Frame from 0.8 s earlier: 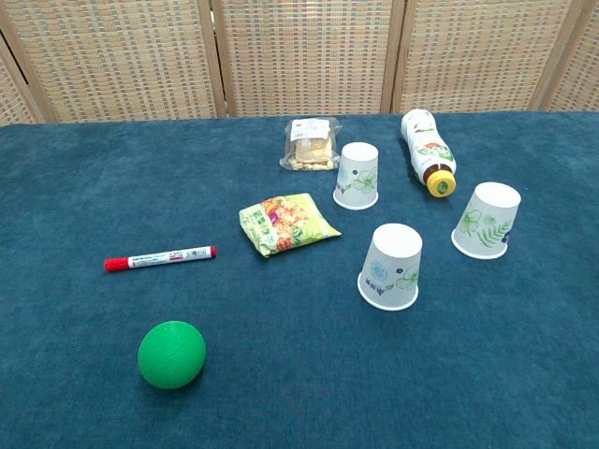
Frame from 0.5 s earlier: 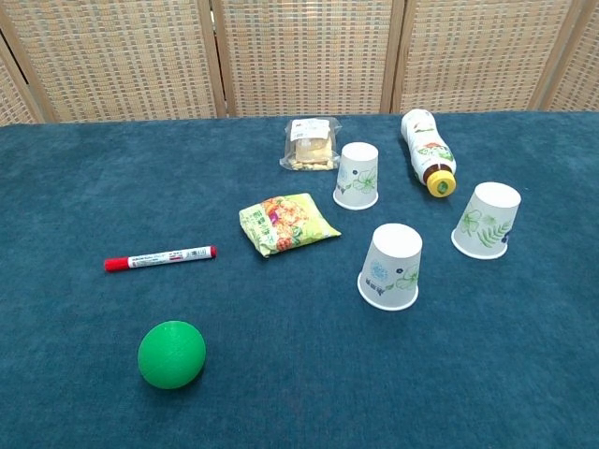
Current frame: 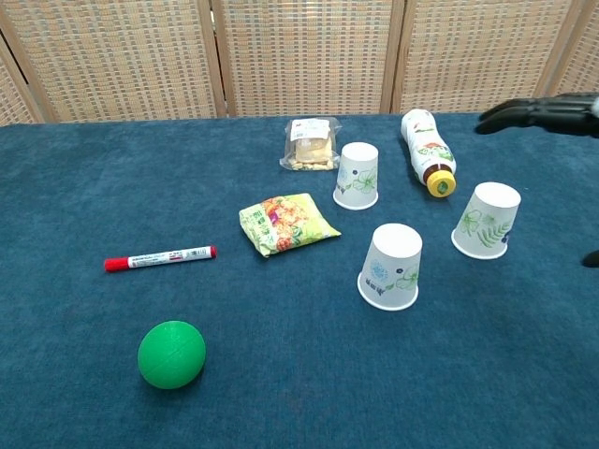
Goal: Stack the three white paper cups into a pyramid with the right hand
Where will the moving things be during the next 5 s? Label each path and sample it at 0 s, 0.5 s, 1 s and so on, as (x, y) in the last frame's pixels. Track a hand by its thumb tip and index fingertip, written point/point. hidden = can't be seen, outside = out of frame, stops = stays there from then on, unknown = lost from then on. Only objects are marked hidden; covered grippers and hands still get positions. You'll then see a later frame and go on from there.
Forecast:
white floral paper cup: (390, 268) (390, 268) (388, 261) (394, 224) (409, 208) (423, 218) (429, 224) stops
white floral paper cup: (357, 177) (357, 177) (357, 177) (357, 177) (357, 177) (357, 177) (357, 177) (357, 177) (357, 177) (347, 156) (374, 131)
right robot hand: (583, 261)/(476, 130) (439, 276)/(356, 194) (417, 264)/(371, 214) (413, 225)/(386, 188) (425, 208)/(397, 175) (437, 210)/(392, 158) (422, 189)/(367, 112) (375, 165)/(337, 96) (351, 183)/(329, 140) (336, 152)/(325, 122) (360, 121)/(353, 96)

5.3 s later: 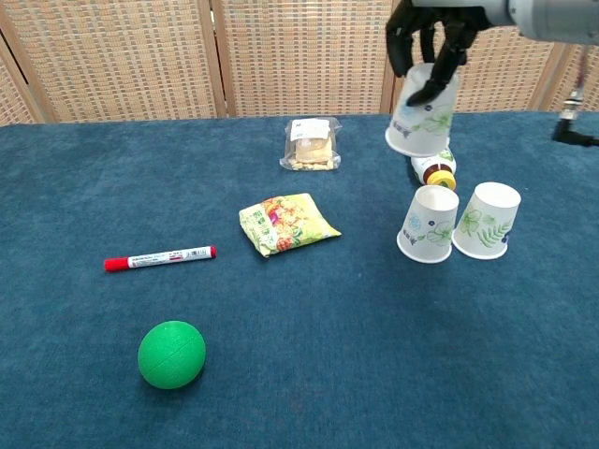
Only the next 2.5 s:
white floral paper cup: (423, 111) (467, 151) (478, 163) (484, 174) stops
right robot hand: (409, 102)/(400, 74) (453, 143)/(441, 116) (464, 157)/(452, 131) (490, 166)/(440, 106) (507, 151)/(432, 57) outside

